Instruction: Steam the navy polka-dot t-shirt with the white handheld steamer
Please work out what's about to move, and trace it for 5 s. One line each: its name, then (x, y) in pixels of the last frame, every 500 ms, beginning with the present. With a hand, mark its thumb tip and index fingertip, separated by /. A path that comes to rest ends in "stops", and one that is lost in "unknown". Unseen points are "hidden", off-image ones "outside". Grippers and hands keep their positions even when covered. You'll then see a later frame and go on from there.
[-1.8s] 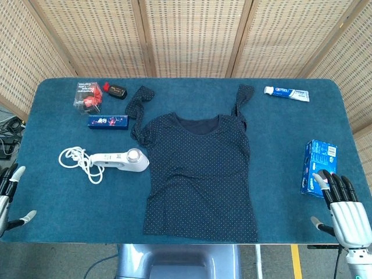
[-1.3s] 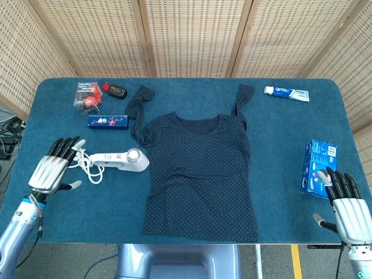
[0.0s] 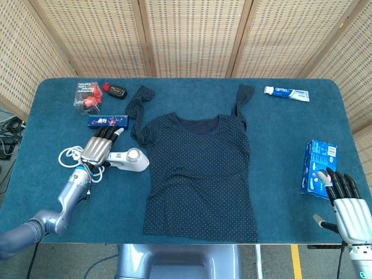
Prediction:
white handheld steamer: (119, 160) (121, 157) (124, 156) (126, 155) (130, 154) (144, 152) (172, 159) (192, 179) (196, 194) (194, 196) (185, 189)
left robot hand: (113, 164)/(123, 128) (119, 162)/(130, 127) (123, 160)/(133, 133) (125, 158)/(132, 142) (127, 157)/(134, 141) (138, 155)/(147, 141) (168, 159)/(179, 149) (190, 178)/(200, 172) (194, 191)/(204, 188) (190, 194)/(201, 191) (181, 187)/(191, 183)
right robot hand: (314, 216)/(319, 171) (315, 215)/(319, 171) (315, 216)/(319, 171) (314, 216)/(318, 172) (312, 217)/(316, 173) (313, 215)/(316, 172) (319, 210)/(324, 168) (328, 206)/(338, 163) stops

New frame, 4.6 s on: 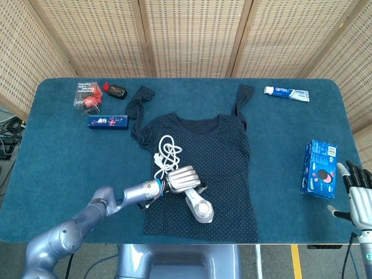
white handheld steamer: (194, 196) (183, 187) (183, 190) (190, 199) (183, 193) (172, 186) (179, 201) (175, 199) (160, 190) (160, 198) (164, 200)
left robot hand: (189, 195)/(200, 192) (178, 186)/(189, 181) (179, 189)/(189, 184) (186, 196)/(196, 194) (178, 191)/(188, 188) (167, 184)/(176, 180) (175, 198)/(185, 196) (171, 197)/(181, 194) (155, 188)/(166, 185) (155, 196)/(166, 193) (160, 197)/(170, 194)
right robot hand: (328, 206)/(338, 163) (326, 207)/(335, 164) (325, 207)/(335, 164) (326, 207)/(335, 164) (325, 207)/(334, 165) (324, 208)/(333, 165) (325, 207)/(334, 165) (324, 208)/(332, 165) stops

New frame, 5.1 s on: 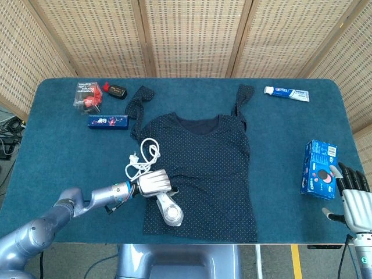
white handheld steamer: (164, 200) (161, 182) (162, 165) (168, 158) (173, 168) (176, 177) (165, 170) (150, 155) (123, 138) (99, 138) (103, 147)
left robot hand: (160, 197)/(171, 194) (156, 180)/(167, 174) (157, 164)/(167, 156) (164, 158)/(173, 150) (169, 169)/(178, 161) (172, 177)/(183, 171) (161, 170)/(170, 162) (145, 156)/(154, 147) (115, 141)/(123, 128) (92, 142)/(98, 128) (99, 150)/(105, 137)
right robot hand: (323, 209)/(331, 166) (323, 208)/(331, 166) (323, 208)/(332, 165) (324, 208)/(333, 165) (324, 208)/(333, 165) (324, 208)/(332, 166) (323, 208)/(331, 166) (321, 209)/(328, 167) (317, 210)/(322, 169) (314, 212)/(319, 169) (314, 212)/(319, 170)

